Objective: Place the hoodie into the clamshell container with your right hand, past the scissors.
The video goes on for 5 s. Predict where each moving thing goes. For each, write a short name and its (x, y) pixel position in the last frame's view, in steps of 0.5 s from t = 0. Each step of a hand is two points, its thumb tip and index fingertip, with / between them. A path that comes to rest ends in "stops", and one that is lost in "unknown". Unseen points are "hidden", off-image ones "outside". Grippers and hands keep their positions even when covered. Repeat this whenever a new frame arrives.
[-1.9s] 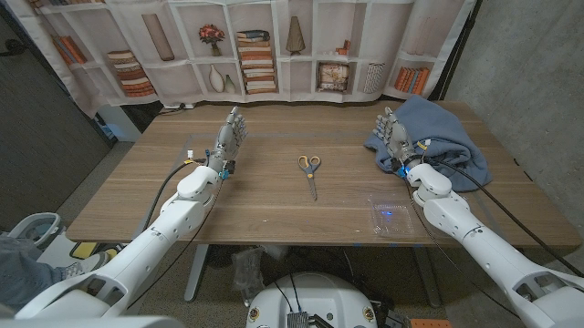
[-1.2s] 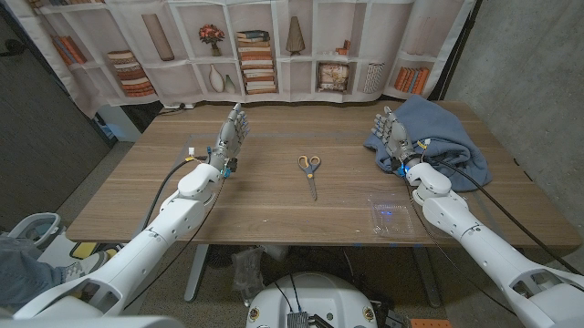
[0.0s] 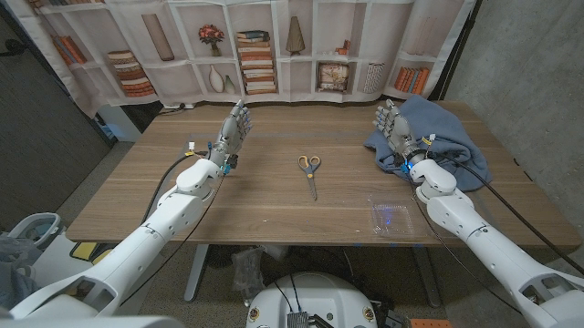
left robot hand: (235, 108)/(241, 101) (235, 107)/(240, 100) (234, 107)/(240, 99) (235, 105)/(241, 98) (237, 104)/(244, 97) (238, 103)/(245, 96) (239, 102)/(246, 94) stops
right robot hand: (392, 107)/(389, 100) (396, 103)/(392, 97) (400, 99)/(396, 94) (405, 94)/(401, 90) (409, 90)/(404, 88) (411, 87)/(406, 88) (410, 85)/(409, 87) (410, 84)/(412, 86) (410, 83)/(415, 84) (412, 84)/(418, 83) (414, 85)/(420, 83)

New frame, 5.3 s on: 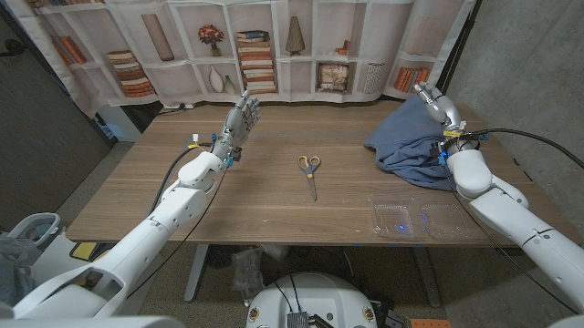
right robot hand: (415, 86)/(422, 83) (417, 89)/(425, 86) (419, 92)/(429, 89) (416, 96)/(428, 90) (411, 100)/(425, 92) (408, 104)/(423, 93) (405, 107)/(423, 94) (403, 110)/(422, 95) (402, 116)/(421, 99) (401, 123)/(421, 105) (402, 130)/(422, 111)

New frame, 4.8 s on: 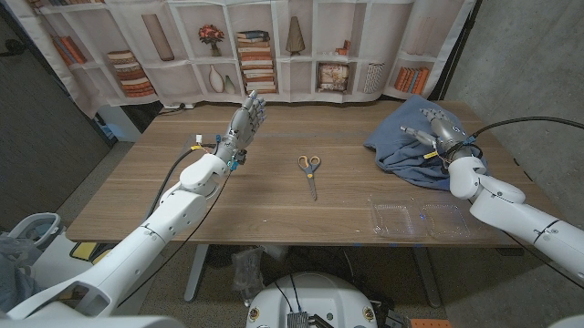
right robot hand: (401, 128)/(421, 110) (403, 134)/(424, 112) (403, 136)/(424, 115) (402, 140)/(424, 118) (402, 146)/(424, 121) (403, 149)/(422, 125) (406, 151)/(423, 130) (407, 152)/(423, 131) (409, 152)/(423, 131) (410, 152)/(420, 131) (410, 151)/(418, 131)

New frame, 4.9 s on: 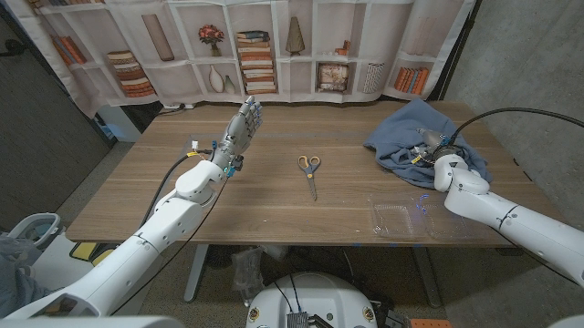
blue hoodie: (426, 147) (425, 147) (424, 147) (422, 147) (420, 147) (418, 147) (418, 147) (419, 146) (420, 144) (421, 141) (421, 136)
right robot hand: (411, 151)/(418, 131) (410, 151)/(416, 131) (409, 150)/(414, 130) (409, 149)/(412, 129) (408, 147)/(411, 127) (407, 145)/(410, 126) (410, 139)/(412, 119) (414, 133)/(416, 112) (418, 125)/(420, 104) (422, 117)/(425, 95) (426, 108)/(430, 84)

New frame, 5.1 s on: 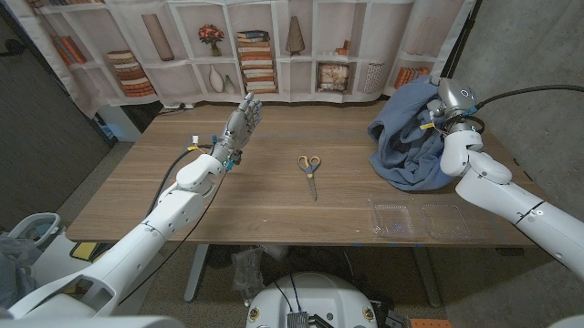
blue hoodie: (421, 135) (421, 128) (422, 122) (422, 116) (421, 110) (417, 106) (415, 98) (414, 89) (418, 82) (421, 76) (424, 71)
left robot hand: (245, 101)/(251, 93) (245, 99)/(252, 92) (248, 98)/(255, 91) (251, 98)/(257, 91) (252, 99)/(259, 91) (252, 100)/(259, 92) (252, 102)/(259, 94) (253, 101)/(261, 93) stops
right robot hand: (427, 106)/(431, 82) (432, 96)/(433, 70) (436, 86)/(438, 59) (440, 77)/(442, 49) (439, 68)/(439, 39) (435, 62)/(433, 31) (437, 49)/(436, 17) (442, 36)/(442, 3) (448, 22)/(449, 0) (455, 9)/(457, 0) (463, 0)/(464, 0)

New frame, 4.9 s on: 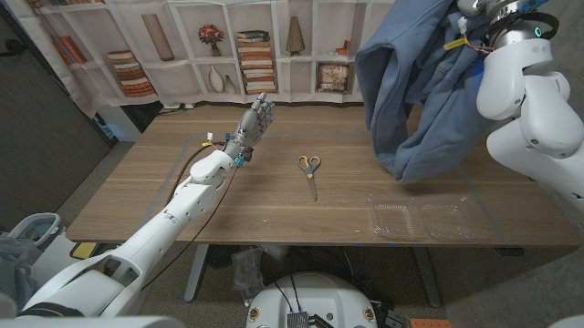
blue hoodie: (423, 72) (427, 68) (432, 66) (437, 66) (444, 68) (454, 75) (459, 81) (464, 88) (466, 97) (467, 104) (466, 112)
left robot hand: (257, 101)/(265, 93) (259, 101)/(266, 94) (262, 100)/(269, 93) (263, 99)/(270, 91) (265, 97)/(271, 89) (267, 95)/(274, 87) stops
right robot hand: (461, 0)/(463, 0) (470, 0)/(472, 0) (483, 0)/(484, 0) (495, 0)/(495, 0) (507, 0)/(506, 0) (516, 0)/(516, 0) (520, 5)/(518, 0) (523, 15)/(517, 0) (525, 30)/(514, 0) (524, 45)/(508, 0) (522, 64)/(496, 4)

